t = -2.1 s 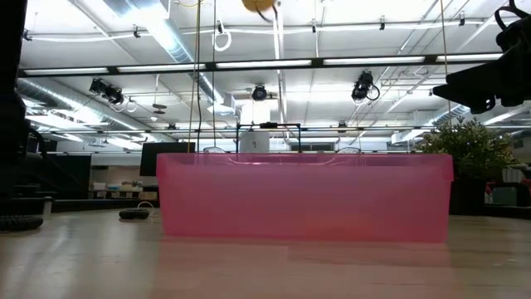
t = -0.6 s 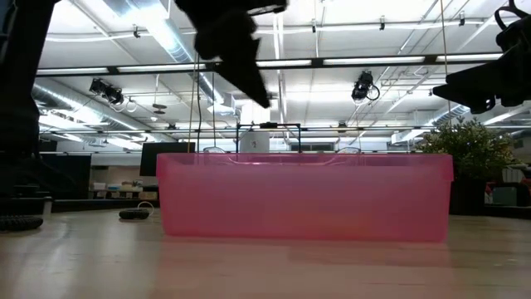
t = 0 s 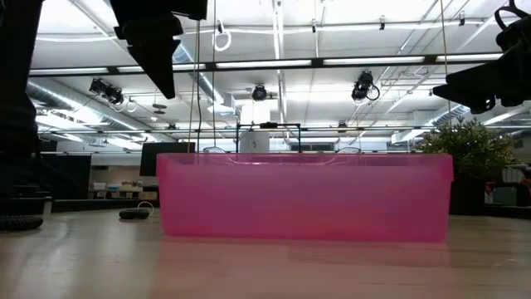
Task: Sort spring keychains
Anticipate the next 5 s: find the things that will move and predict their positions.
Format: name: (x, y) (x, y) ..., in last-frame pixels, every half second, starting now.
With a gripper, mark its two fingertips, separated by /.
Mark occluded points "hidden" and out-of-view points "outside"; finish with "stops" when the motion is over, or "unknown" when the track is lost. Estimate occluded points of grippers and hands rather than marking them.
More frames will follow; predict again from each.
black spring keychain: (18, 223) (18, 223) (18, 223) (18, 223) (16, 223) (32, 208) (107, 139) (149, 95) (133, 101) (157, 97) (198, 93)
robot's left gripper: (167, 92)/(173, 97) (105, 124)/(109, 132) (30, 189)/(28, 195) outside (0, 233)/(2, 243) (5, 229)/(5, 229) (120, 126)/(120, 126) (155, 92)/(155, 92) (140, 100)/(140, 100) (160, 87)/(160, 87) (205, 85)/(205, 85)

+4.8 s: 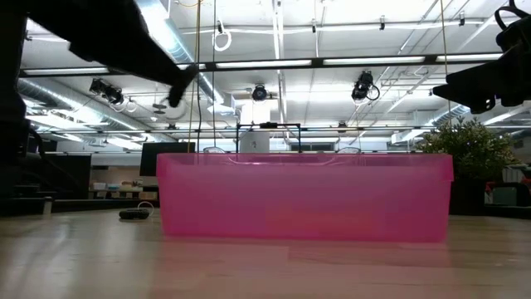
black spring keychain: (182, 87) (221, 103) (260, 120) (281, 122) (293, 122) (293, 123) (292, 126) hidden hidden hidden hidden
robot's left gripper: (187, 78)/(187, 78) (222, 96)/(222, 96) (260, 110)/(261, 110) (284, 116)/(285, 116) (291, 117)/(291, 116) (293, 116)/(294, 116) (291, 120)/(293, 119) (290, 120)/(294, 119) (267, 125)/(272, 124) (188, 138)/(193, 135) (153, 139)/(159, 137)

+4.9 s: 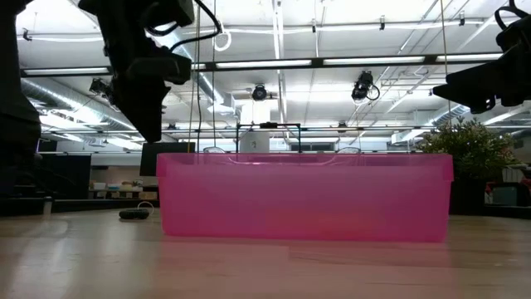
black spring keychain: (135, 213) (139, 214) (142, 214) (141, 215) (183, 135) (212, 91) (228, 95) (251, 98) (314, 65) (281, 77) (278, 96)
robot's left gripper: (155, 142)/(161, 139) (149, 137)/(153, 135) (137, 197)/(144, 200) (132, 222)/(139, 223) (166, 153)/(166, 153) (202, 65)/(202, 65) (214, 93)/(214, 93) (239, 98)/(239, 98) (302, 61)/(302, 61) (270, 82)/(270, 81) (267, 95)/(269, 94)

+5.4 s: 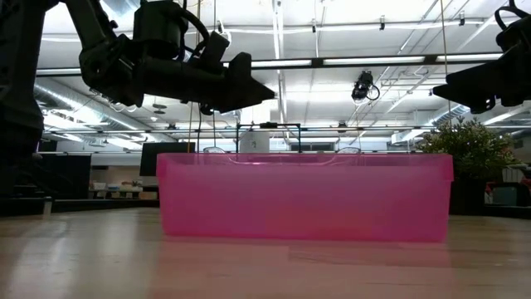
robot's left gripper: (262, 98)/(273, 92) (259, 101)/(272, 94) (271, 95)/(279, 86) (214, 67)/(209, 54) (183, 57)/(177, 43) (165, 53)/(160, 40) (169, 74)/(166, 63) (170, 109)/(172, 103) (171, 108)/(169, 101) (172, 105)/(169, 98) (163, 87)/(150, 76)

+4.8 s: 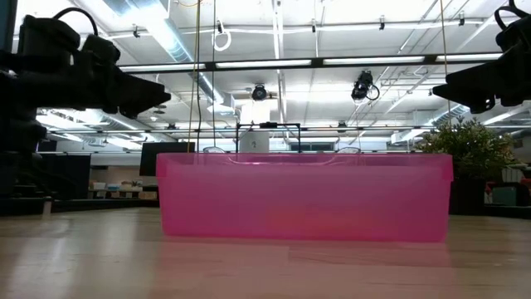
robot's left gripper: (170, 98)/(165, 90) (159, 83)/(144, 72) (159, 83)/(144, 72) (159, 83)/(144, 72) (159, 83)/(144, 72) (159, 83)/(144, 72) (159, 83)/(144, 72) (159, 83)/(144, 72) (157, 81)/(141, 70) (153, 78)/(134, 65) (153, 78)/(134, 65)

